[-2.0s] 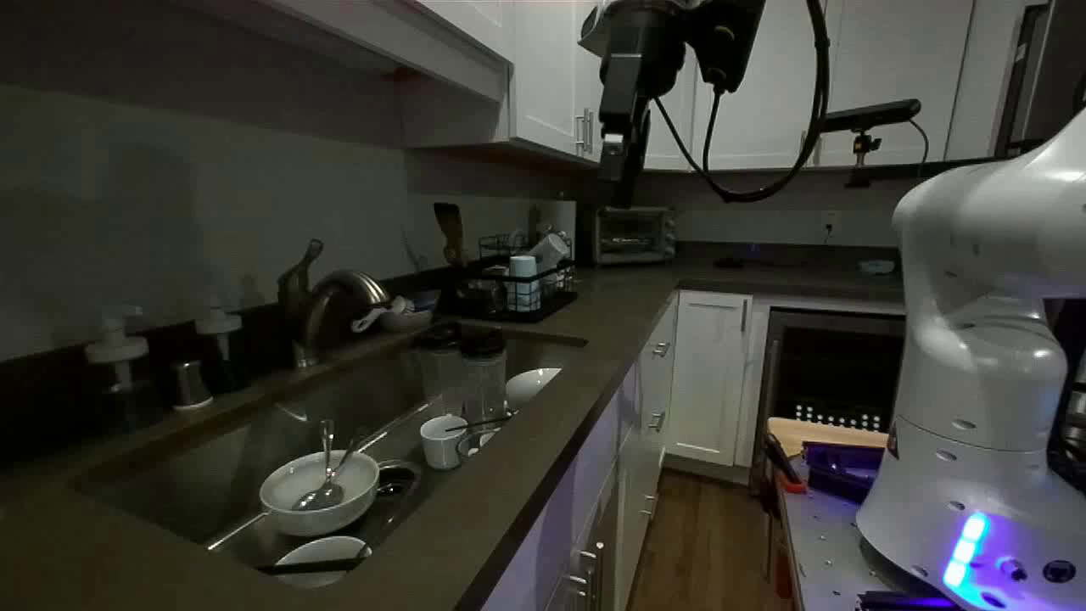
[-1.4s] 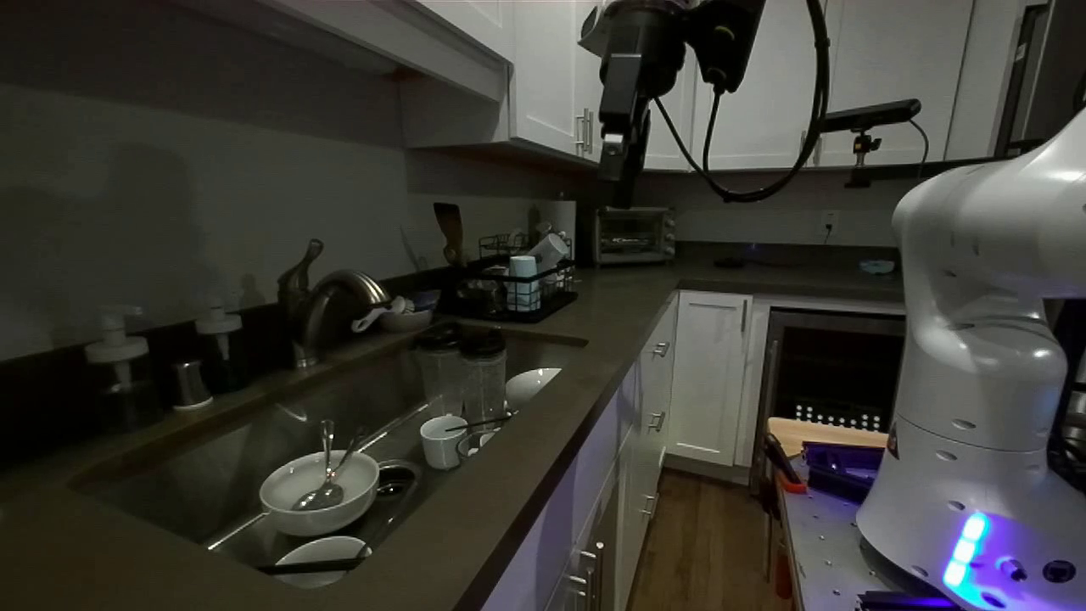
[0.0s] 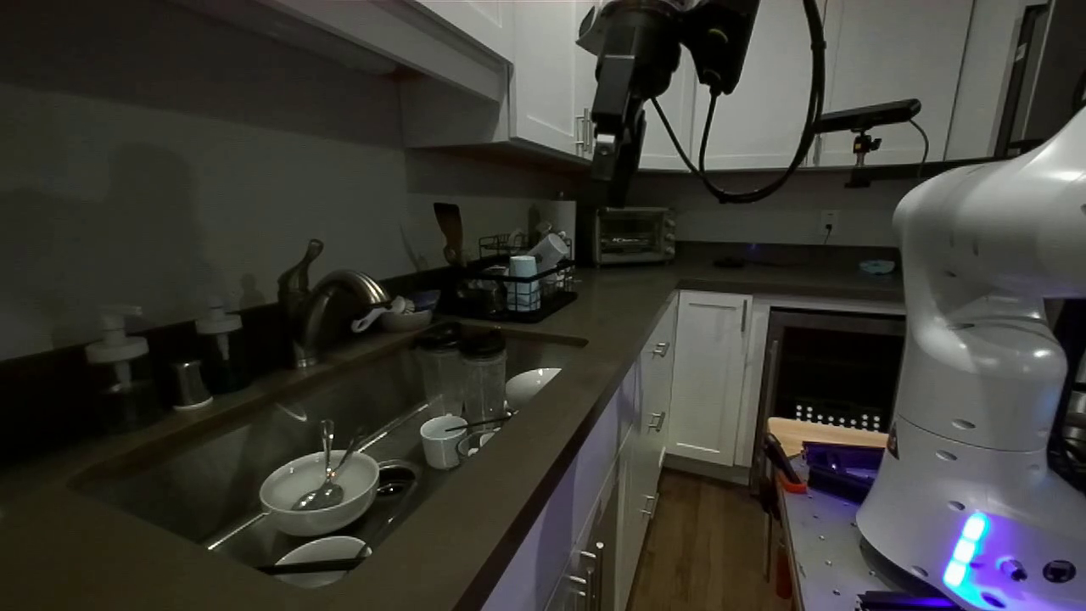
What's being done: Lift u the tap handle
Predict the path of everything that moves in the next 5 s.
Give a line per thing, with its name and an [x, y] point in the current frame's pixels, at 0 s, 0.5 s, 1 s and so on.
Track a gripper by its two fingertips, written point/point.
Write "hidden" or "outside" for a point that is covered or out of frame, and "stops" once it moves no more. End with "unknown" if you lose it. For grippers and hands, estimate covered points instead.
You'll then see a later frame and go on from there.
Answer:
gripper: [614, 207]/[600, 186] [543, 200]/[515, 182] [473, 192]/[436, 180] [446, 194]/[406, 183] [429, 201]/[388, 194] [413, 223]/[382, 221] [374, 233]/[364, 233] [316, 267]/[314, 267] [298, 221]/[296, 221] [313, 229]/[311, 229] [315, 250]/[313, 250]

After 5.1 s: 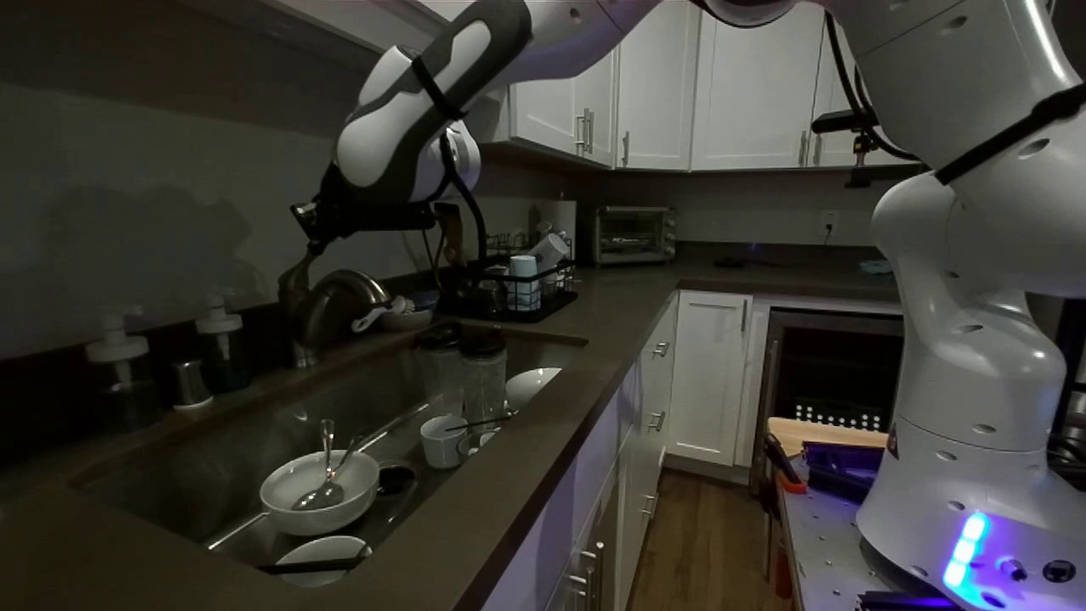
gripper: [316, 251]/[314, 251] [319, 252]/[317, 252] [316, 249]/[313, 249] [318, 257]/[316, 257] [324, 259]/[322, 259] [324, 258]/[322, 258] [324, 256]/[322, 256] [323, 254]/[320, 254] [311, 222]/[308, 222] [295, 192]/[293, 192] [276, 214]/[273, 213]

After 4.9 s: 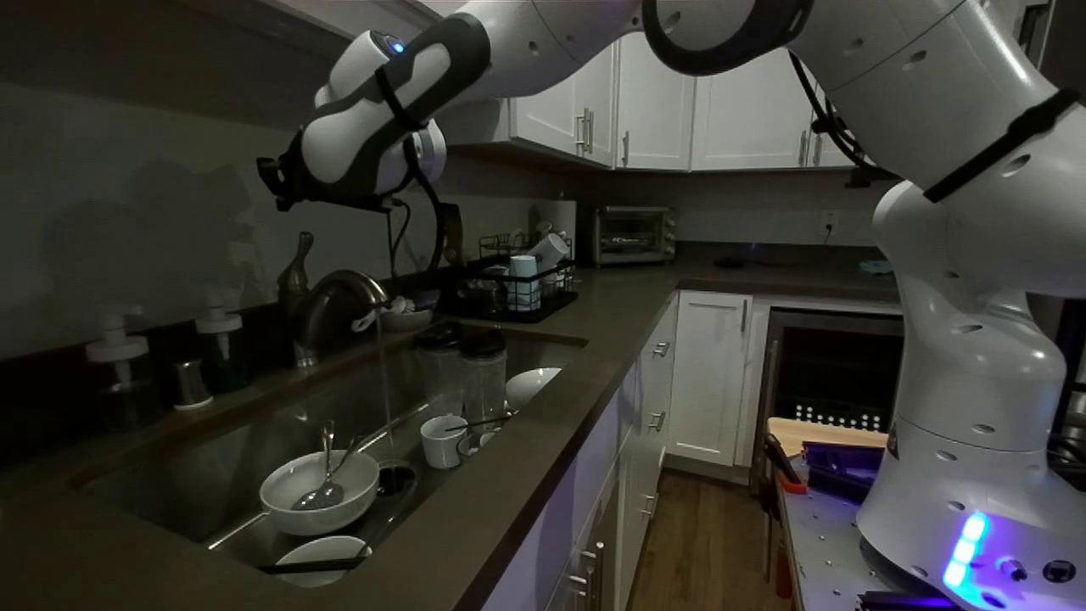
gripper: [283, 207]/[280, 207] [285, 228]/[283, 227] [305, 231]/[302, 231] [298, 240]/[296, 239] [307, 242]/[305, 242] [312, 244]/[310, 243] [309, 245]/[307, 244] [308, 244]/[306, 243] [304, 239]/[302, 239] [303, 238]/[300, 237] [316, 237]/[314, 237]

